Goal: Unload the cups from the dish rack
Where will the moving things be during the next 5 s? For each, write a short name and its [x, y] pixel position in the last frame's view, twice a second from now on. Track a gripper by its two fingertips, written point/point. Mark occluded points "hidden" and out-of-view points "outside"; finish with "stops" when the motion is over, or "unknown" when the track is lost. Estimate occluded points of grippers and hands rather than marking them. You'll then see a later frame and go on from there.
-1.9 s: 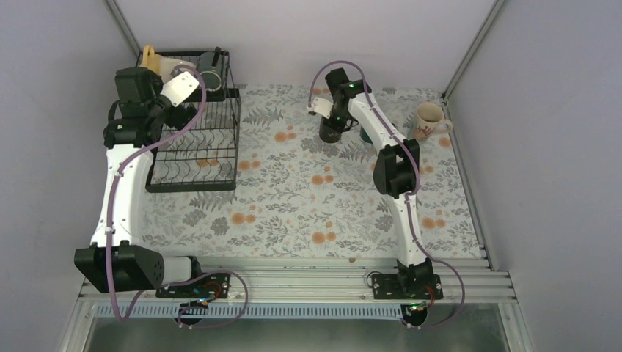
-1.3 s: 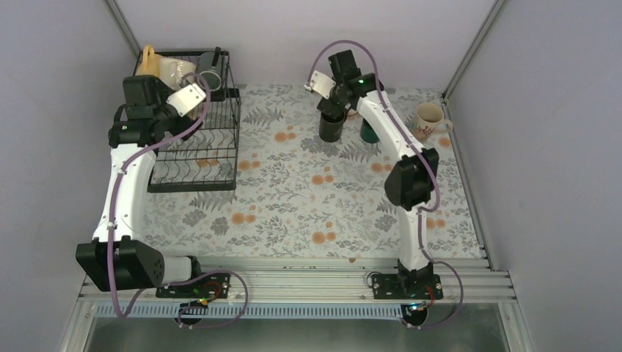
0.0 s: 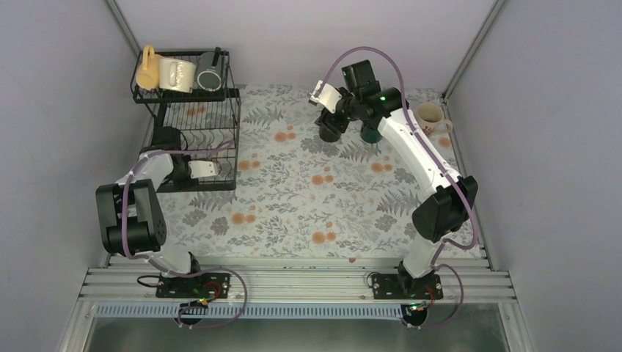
black wire dish rack: [190, 122] [189, 124] [188, 133] [187, 157] stops
plain cream mug: [177, 75] [176, 77] [175, 86] [172, 112] [173, 114] [173, 114] [173, 114] [173, 114] [173, 113] [179, 106] [193, 91]
grey-green mug: [210, 73] [210, 75] [209, 82] [208, 105] stops
yellow mug: [149, 70] [148, 72] [146, 81] [142, 106] [142, 107] [142, 107] [142, 107] hidden hidden hidden hidden
robot's left gripper: [194, 181]/[194, 181] [193, 186]/[193, 186] [192, 196]/[192, 196] [195, 226]/[195, 226] [198, 165]/[199, 172] [177, 114]/[200, 136] [158, 100]/[187, 111] [159, 103]/[181, 109] [167, 105]/[173, 106] [166, 99]/[172, 101] [178, 84]/[183, 87]

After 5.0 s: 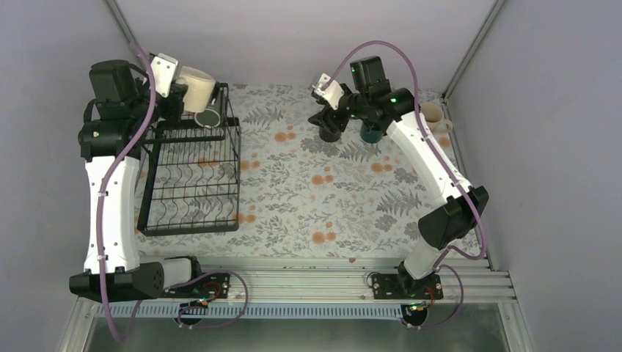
plain cream mug: [194, 89] [229, 85] [255, 78] [273, 68] [282, 67] [286, 73] [288, 72] [287, 71] [288, 65] [333, 108] [402, 133]
robot's left gripper: [179, 84]/[185, 86] [212, 82]/[216, 84] [238, 65]/[241, 66] [256, 60]/[258, 60] [262, 61]/[263, 60] [265, 67]/[267, 66] [267, 68]/[268, 67] [265, 65]/[271, 67] [236, 41]/[251, 55] [195, 23]/[226, 54] [161, 25]/[200, 58]
robot's right gripper: [309, 121]/[318, 103] [304, 126]/[311, 103] [292, 120]/[305, 98] [288, 105]/[303, 88] [285, 95]/[298, 81] [288, 86]/[292, 82] [291, 84]/[292, 84] [293, 77]/[294, 76] [300, 63]/[301, 62] [346, 90]/[347, 88] [418, 129]/[420, 128]

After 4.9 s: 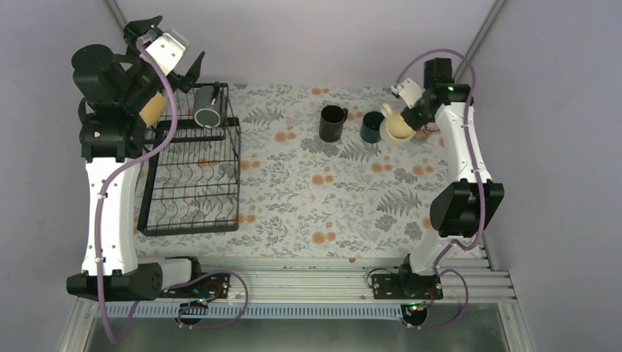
plain cream mug: [397, 127] [425, 158] [424, 166] stops
grey-green mug: [208, 107] [208, 107] [208, 107] [208, 107] [208, 107] [208, 107] [208, 107] [208, 107] [203, 82] [249, 99] [277, 112]
robot's left gripper: [161, 18]/[202, 53] [167, 55]/[201, 84] [165, 59]/[199, 88] [169, 63]/[201, 90] [194, 54]/[225, 79] [203, 81]/[233, 95] [214, 86]/[225, 91] [218, 91]/[221, 92] [212, 65]/[216, 67] [261, 85]/[263, 88] [283, 94]/[283, 98]
robot's right gripper: [410, 116]/[411, 115] [441, 148]/[442, 147] [440, 158]/[441, 158] [436, 162]/[444, 159] [447, 137]/[466, 129] [445, 125]/[466, 118] [444, 126]/[464, 119] [442, 126]/[462, 119] [420, 110]/[439, 99] [367, 110]/[379, 90] [315, 128]/[320, 106]

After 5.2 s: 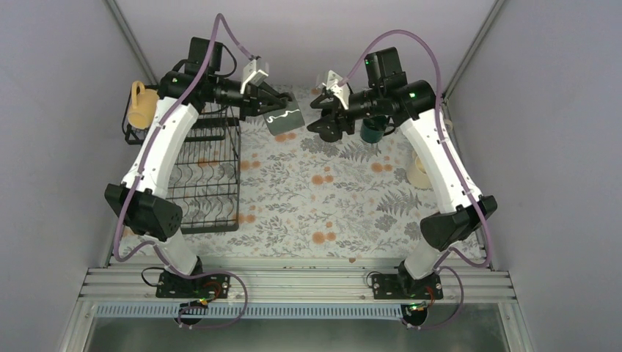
grey-green mug: [283, 115] [287, 115] [287, 115] [289, 115] [292, 115] [303, 120] [367, 140] [374, 158] stops
robot's left gripper: [285, 101]/[285, 104] [288, 99]/[289, 102] [291, 106]/[291, 109] [291, 106]/[291, 109] [293, 103]/[292, 106] [292, 86]/[292, 117] [230, 48]/[256, 83] [148, 46]/[183, 73] [123, 46]/[162, 71] [97, 65]/[141, 81] [116, 82]/[153, 89]
robot's right gripper: [308, 128]/[312, 107] [300, 130]/[303, 108] [304, 135]/[307, 113] [306, 139]/[310, 118] [303, 133]/[304, 124] [308, 134]/[308, 132] [368, 149]/[369, 148] [372, 169]/[373, 168] [371, 168]/[378, 160] [359, 131]/[369, 119] [343, 127]/[353, 115]

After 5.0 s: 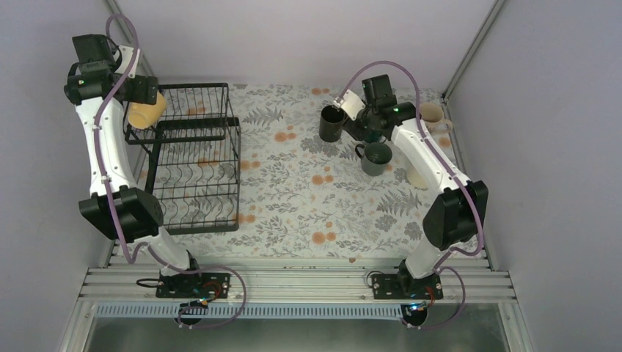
yellow mug: [146, 109] [146, 109] [148, 109] [152, 107] [189, 100] [251, 103] [287, 109] [300, 112] [306, 111] [315, 108] [326, 113]
robot's left gripper: [117, 82]/[153, 89] [128, 91]/[154, 94] [140, 92]/[153, 93] [147, 91]/[151, 91] [179, 81]/[182, 82] [255, 80]/[256, 84] [307, 97]/[307, 100] [310, 97]/[310, 101] [313, 94]/[313, 97] [320, 94]/[319, 99] [284, 70]/[300, 103]
robot's right gripper: [343, 127]/[352, 115] [341, 129]/[350, 117] [342, 129]/[352, 117] [343, 129]/[352, 117] [330, 133]/[337, 116] [322, 147]/[325, 125] [319, 140]/[321, 118] [323, 137]/[328, 115] [318, 136]/[322, 117] [316, 127]/[316, 124] [325, 116]/[326, 115]

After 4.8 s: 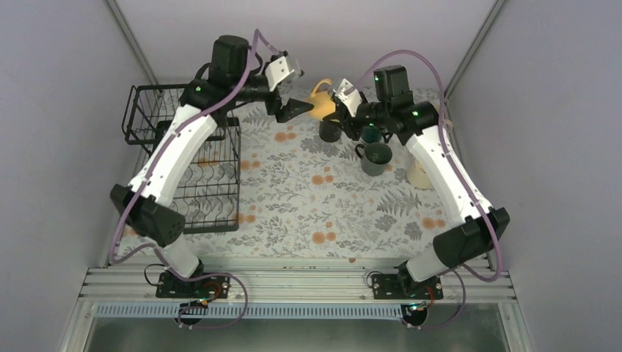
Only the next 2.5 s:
yellow mug: [324, 104] [330, 132] [331, 150] [331, 157] stops
robot's left gripper: [303, 74]/[312, 107] [228, 45]/[257, 76] [162, 43]/[200, 67] [137, 53]/[177, 72] [148, 64]/[185, 79] [152, 90]/[190, 102]
robot's right gripper: [325, 119]/[326, 117] [329, 140]/[330, 139] [334, 163]/[336, 161] [329, 169]/[331, 166] [325, 152]/[333, 137] [371, 125]/[402, 101]

